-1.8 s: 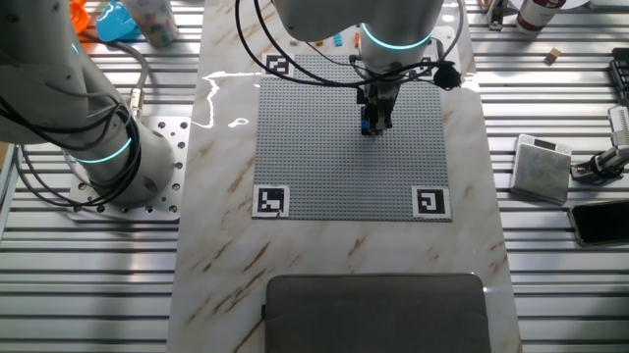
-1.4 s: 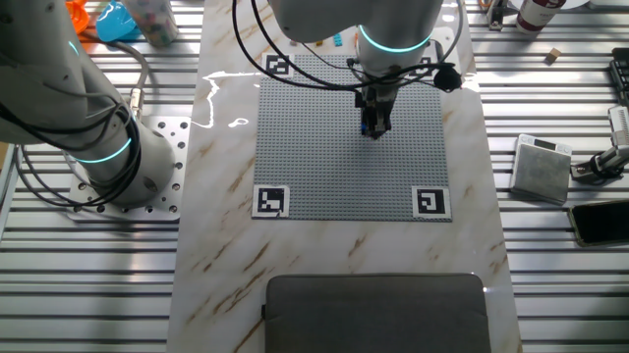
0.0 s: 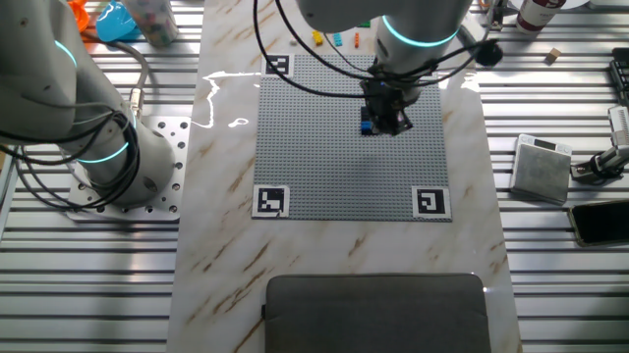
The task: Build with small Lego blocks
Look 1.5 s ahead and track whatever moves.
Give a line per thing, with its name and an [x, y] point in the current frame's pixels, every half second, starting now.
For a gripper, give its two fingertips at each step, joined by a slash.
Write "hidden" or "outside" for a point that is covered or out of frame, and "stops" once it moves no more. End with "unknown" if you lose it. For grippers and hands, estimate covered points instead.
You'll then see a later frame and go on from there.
gripper: [377, 128]/[377, 128] [377, 128]/[377, 128] [378, 131]/[378, 131] [402, 158]/[402, 158]

